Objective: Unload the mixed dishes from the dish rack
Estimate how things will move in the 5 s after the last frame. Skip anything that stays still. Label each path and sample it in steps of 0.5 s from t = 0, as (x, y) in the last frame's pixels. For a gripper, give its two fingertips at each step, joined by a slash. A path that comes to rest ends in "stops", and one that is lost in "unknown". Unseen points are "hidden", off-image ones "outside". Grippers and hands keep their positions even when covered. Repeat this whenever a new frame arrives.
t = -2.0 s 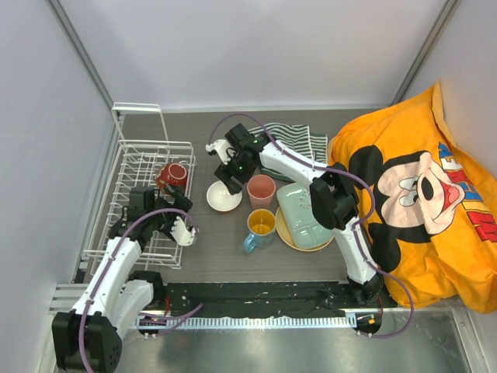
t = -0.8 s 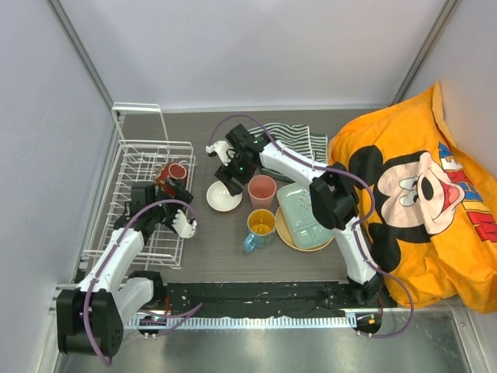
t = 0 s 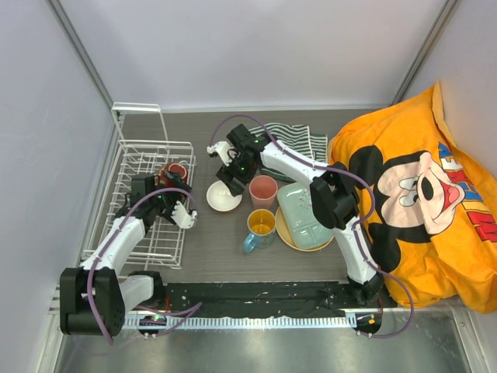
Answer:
red bowl with white interior: (172, 176) (173, 176) (173, 175) (173, 174) (171, 170) (167, 162) (160, 153) hidden (179, 162) (196, 166) (209, 166)
robot's left gripper: (178, 175)/(170, 197) (178, 174)/(171, 192) (178, 174)/(171, 192) (176, 173)/(170, 190) (174, 168)/(168, 185) (171, 161)/(165, 178) (158, 147)/(160, 167) (149, 136)/(164, 157) (163, 157)/(181, 170) (183, 159)/(199, 165) (194, 158)/(207, 161)
robot's right gripper: (233, 195)/(242, 181) (234, 196)/(243, 182) (235, 198)/(244, 184) (235, 199)/(244, 184) (236, 199)/(244, 185) (236, 199)/(244, 185) (235, 198)/(244, 184) (235, 197)/(244, 183) (231, 191)/(242, 175) (229, 174)/(241, 157) (226, 170)/(236, 155)

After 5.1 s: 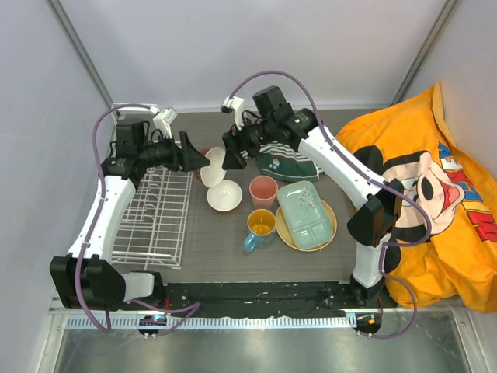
red bowl with white interior: (211, 166) (218, 166) (221, 167) (222, 169) (224, 173) (225, 176) (226, 179) (227, 184) (226, 188) stops
robot's left gripper: (197, 159)/(210, 161) (205, 159)/(215, 158) (207, 162)/(215, 159) (203, 163)/(215, 163) (184, 152)/(202, 160) (169, 148)/(191, 160) (165, 151)/(187, 164) (164, 152)/(187, 166) (165, 154)/(187, 168) stops
robot's right gripper: (224, 167)/(234, 152) (222, 170)/(232, 156) (228, 163)/(229, 162) (229, 165)/(230, 163) (233, 171)/(234, 169) (234, 174)/(235, 173) (235, 177)/(236, 176) (237, 181)/(238, 179) (236, 185)/(237, 183) (233, 188)/(239, 182) (234, 190)/(241, 183)

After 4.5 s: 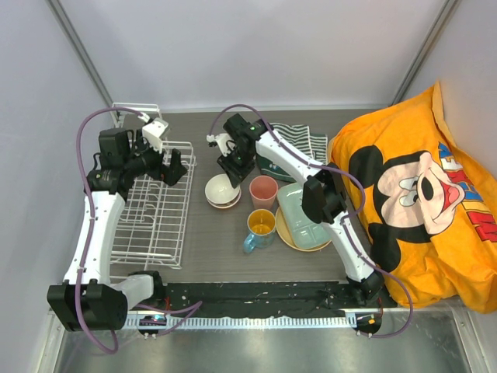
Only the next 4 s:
robot's left gripper: (165, 155)/(187, 169) (164, 157)/(187, 171) (164, 157)/(187, 171) (157, 155)/(182, 166) (144, 145)/(173, 150) (143, 133)/(171, 135) (140, 122)/(169, 122) stops
robot's right gripper: (233, 188)/(239, 182) (234, 190)/(241, 183) (234, 189)/(243, 179) (236, 171)/(246, 159) (273, 124)/(298, 111) (304, 111)/(334, 106) (303, 116)/(332, 111) (307, 119)/(337, 115) (310, 116)/(340, 112)

